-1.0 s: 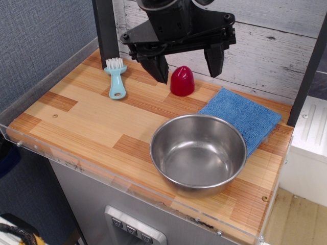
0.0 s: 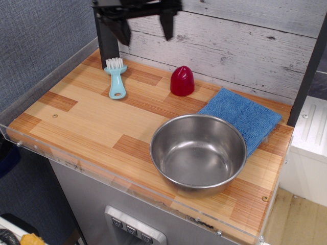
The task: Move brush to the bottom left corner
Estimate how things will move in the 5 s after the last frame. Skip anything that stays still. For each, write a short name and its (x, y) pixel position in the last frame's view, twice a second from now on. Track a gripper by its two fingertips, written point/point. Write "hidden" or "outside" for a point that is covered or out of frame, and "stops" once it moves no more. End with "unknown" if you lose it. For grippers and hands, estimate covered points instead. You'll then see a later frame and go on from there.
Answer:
light blue brush: (117, 78) (117, 78) (117, 78) (116, 78) (114, 78) (120, 79) (126, 80) (130, 73) (129, 52) (83, 46) (34, 68)
black robot gripper: (126, 45)/(169, 40) (108, 55)/(145, 50) (96, 74)/(129, 70) (94, 84)/(125, 80) (93, 88)/(124, 85) (107, 88)/(129, 86) (121, 89)/(134, 88) (125, 83)/(139, 82) (123, 63)/(138, 62) (77, 57)/(93, 54) (28, 78)/(46, 76)

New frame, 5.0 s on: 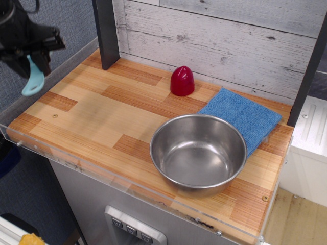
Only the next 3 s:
light blue brush: (34, 68) (39, 90) (44, 112) (46, 111) (50, 115) stops
black robot gripper: (28, 78)/(46, 76) (33, 101)/(51, 98) (38, 123)/(55, 121) (40, 122)/(57, 120) (34, 122)/(64, 118) (35, 118)/(71, 114) (35, 95)/(75, 90)

